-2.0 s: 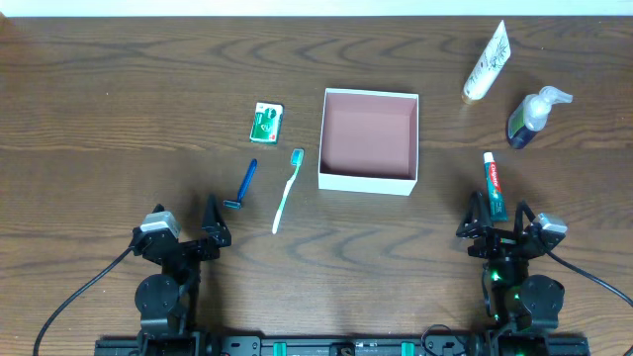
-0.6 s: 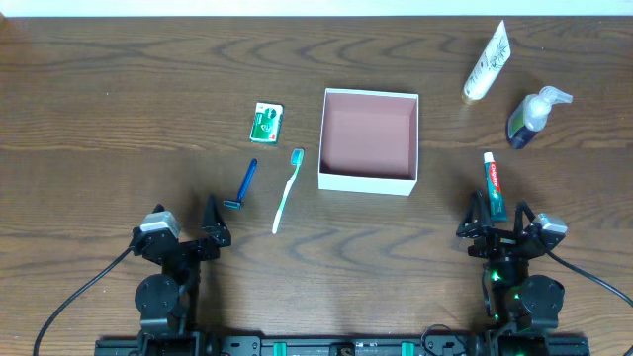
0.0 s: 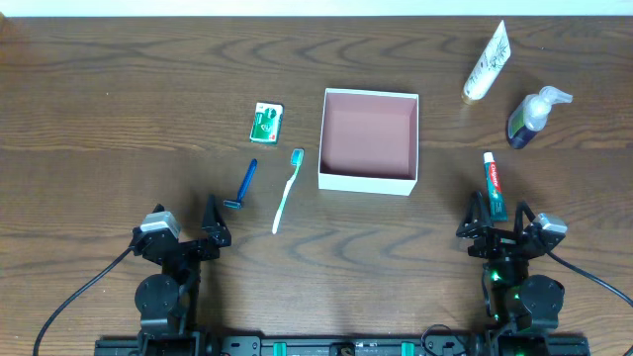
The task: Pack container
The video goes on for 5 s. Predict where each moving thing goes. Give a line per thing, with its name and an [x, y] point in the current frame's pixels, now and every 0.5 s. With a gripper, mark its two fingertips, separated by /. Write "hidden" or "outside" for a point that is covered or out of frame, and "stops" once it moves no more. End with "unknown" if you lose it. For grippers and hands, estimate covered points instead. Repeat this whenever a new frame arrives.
white lotion tube: [488, 64] [488, 64] [488, 64] [488, 64] [488, 64] [488, 64] [488, 64] [488, 64] [488, 64] [489, 63] [493, 52]
robot's right gripper: [476, 193]/[520, 203] [477, 193]/[519, 203] [457, 196]/[497, 192] [484, 176]/[544, 173] [488, 83]/[550, 81] [484, 34]/[543, 29] [486, 42]/[538, 40] [489, 47]/[526, 47] [492, 44]/[504, 44] [498, 44]/[498, 44] [500, 36]/[500, 36]

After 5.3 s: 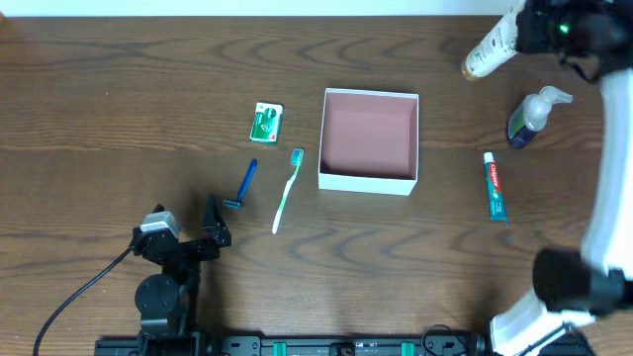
white lotion tube: [496, 45] [425, 72] [370, 90] [355, 91] [346, 94] [342, 95] [342, 97] [342, 101] stops
robot's right gripper: [520, 19]/[520, 19] [443, 55]/[443, 55] [368, 63]/[368, 63] [357, 66]/[357, 66] [340, 70]/[340, 70] [341, 70]/[341, 70] [341, 70]/[341, 70] [335, 73]/[342, 69] [325, 78]/[355, 61] [440, 28]/[508, 10] [547, 43]/[603, 75]

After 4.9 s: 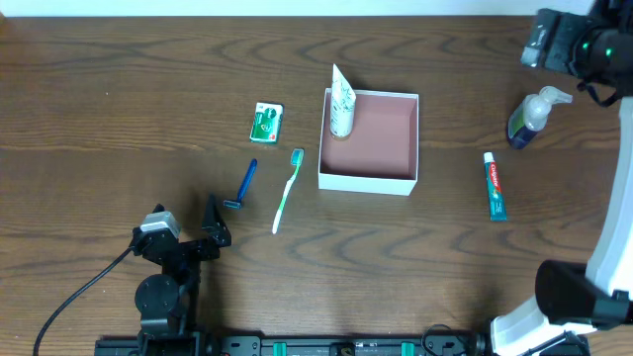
robot's right gripper: [536, 40]/[601, 60] [571, 39]/[585, 98] [553, 58]/[549, 109] [558, 74]/[551, 120] [562, 84]/[556, 125] [555, 88]/[550, 126] [547, 88]/[544, 119] [544, 90]/[542, 115] [547, 91]/[544, 113] [548, 90]/[546, 108] [545, 90]/[544, 104]

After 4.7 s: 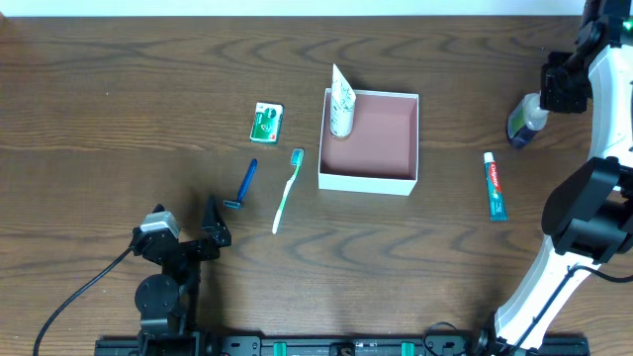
soap pump bottle: [532, 115] [531, 112] [537, 93] [500, 61] [430, 69] [394, 80] [382, 91] [378, 100] [378, 106] [377, 110] [376, 111]
robot's right gripper: [546, 90]/[545, 106] [544, 89]/[544, 102] [551, 68]/[553, 82] [496, 29]/[504, 43] [421, 48]/[433, 59] [397, 66]/[407, 76] [381, 73]/[391, 84] [378, 82]/[387, 92] [377, 88]/[386, 98] stops

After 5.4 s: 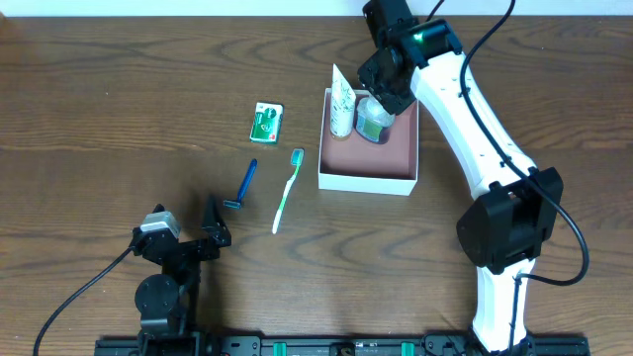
robot's right gripper: [372, 84]/[386, 99] [370, 79]/[386, 97] [400, 41]/[420, 67] [501, 74]/[552, 110] [502, 118]/[567, 119] [475, 158]/[528, 150] [474, 164]/[522, 162] [468, 171]/[515, 170] [464, 180]/[509, 179] [464, 184]/[505, 183] [468, 184]/[499, 184]

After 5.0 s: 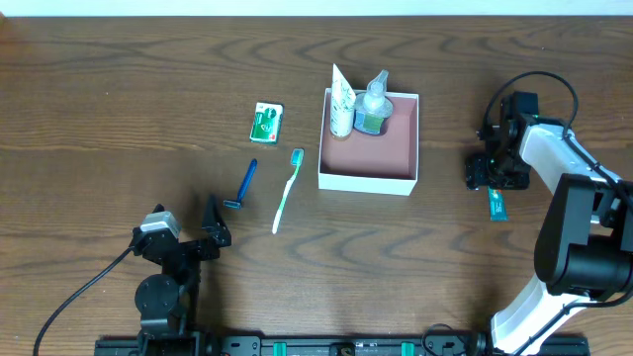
teal toothpaste tube: [494, 187] [491, 186] [488, 185] [486, 183] [471, 150] [447, 122] [394, 121] [374, 156] stops
robot's right gripper: [468, 184]/[499, 184] [471, 182]/[494, 183] [476, 181]/[490, 182] [481, 178]/[488, 179] [481, 157]/[491, 158] [430, 113]/[440, 113] [393, 107]/[404, 108] [394, 112]/[408, 113] [428, 100]/[472, 112] [486, 110]/[531, 131] [487, 110]/[532, 131]

